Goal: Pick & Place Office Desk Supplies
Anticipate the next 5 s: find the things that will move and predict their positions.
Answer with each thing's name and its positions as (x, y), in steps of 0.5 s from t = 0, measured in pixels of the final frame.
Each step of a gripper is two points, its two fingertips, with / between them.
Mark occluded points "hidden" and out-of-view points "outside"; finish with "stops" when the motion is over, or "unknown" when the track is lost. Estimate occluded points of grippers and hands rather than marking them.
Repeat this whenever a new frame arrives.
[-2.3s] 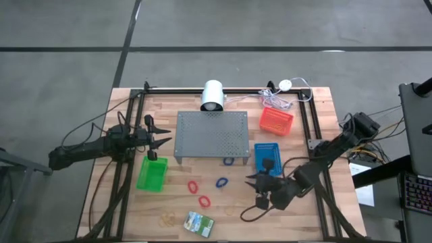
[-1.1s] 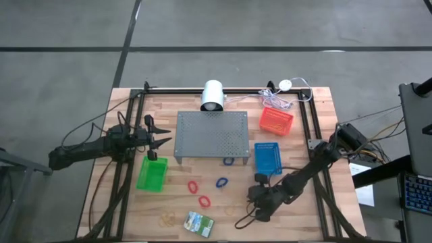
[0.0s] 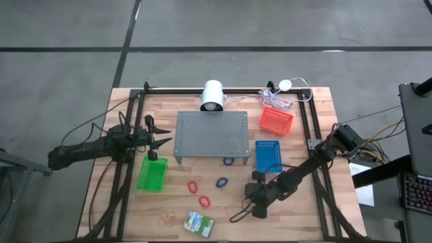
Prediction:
yellow rubber band: hidden hidden hidden hidden (251, 172) (265, 153) (278, 133) (284, 121) hidden hidden hidden
robot's right gripper: (247, 198)/(247, 197) (246, 197)/(246, 197) (246, 191)/(246, 191) (246, 182)/(246, 182) (253, 170)/(253, 170) (271, 152)/(271, 152) (283, 129)/(283, 129) (292, 114)/(292, 114) (291, 115)/(291, 115) (284, 118)/(284, 118) (278, 121)/(278, 121)

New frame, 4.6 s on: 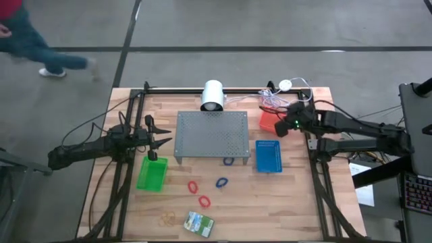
robot's right gripper: (283, 118)/(283, 118) (277, 122)/(277, 122) (272, 125)/(273, 125) (271, 124)/(271, 124) (269, 124)/(272, 123) (269, 124)/(274, 123) (268, 121)/(273, 119) (268, 117)/(272, 115) (264, 118)/(268, 115) (257, 124)/(260, 119) (252, 134)/(255, 129)

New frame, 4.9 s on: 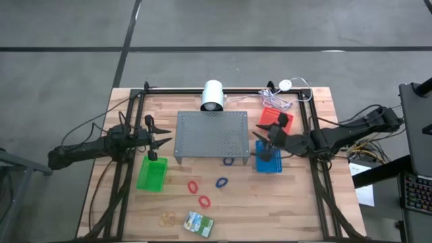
robot's left gripper: (171, 133)/(172, 139) (171, 133)/(172, 139) (171, 133)/(172, 139) (171, 133)/(172, 139) (171, 133)/(172, 139) (171, 133)/(172, 139) (171, 133)/(172, 139) (172, 134)/(172, 140) (176, 135)/(176, 141) (183, 145)/(184, 152) (189, 154)/(191, 161)
robot's right gripper: (253, 132)/(256, 126) (250, 138)/(253, 132) (261, 139)/(263, 132) (269, 137)/(271, 131) stops

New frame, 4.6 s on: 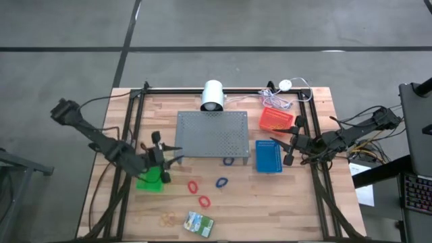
robot's left gripper: (183, 149)/(185, 156) (190, 155)/(192, 161) (196, 165)/(199, 171) (195, 164)/(199, 167) (195, 162)/(200, 165) (196, 166)/(201, 169) (194, 166)/(201, 166) (194, 160)/(201, 161) (194, 158)/(199, 160) (195, 158)/(200, 160) (196, 163)/(201, 164)

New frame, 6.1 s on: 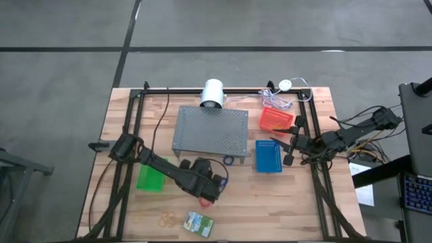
yellow rubber band: hidden hidden hidden hidden hidden hidden (210, 157) (219, 151) (227, 147) (233, 143) (239, 140)
robot's left gripper: (203, 166)/(208, 169) (197, 166)/(201, 168) (197, 166)/(201, 168) (199, 167)/(199, 167) (202, 166)/(202, 166) (208, 166)/(208, 166) (210, 158)/(210, 158) (216, 151)/(216, 151) (229, 149)/(229, 149) (234, 140)/(234, 140) (233, 142)/(233, 143)

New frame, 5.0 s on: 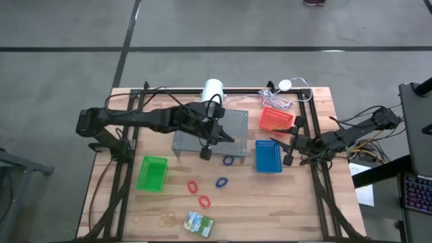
robot's right gripper: (270, 137)/(272, 131) (270, 136)/(272, 129) (263, 138)/(266, 129) (250, 140)/(252, 132) (236, 144)/(238, 135) (237, 144)/(238, 136) (237, 143)/(239, 136) (237, 142)/(238, 137) stops

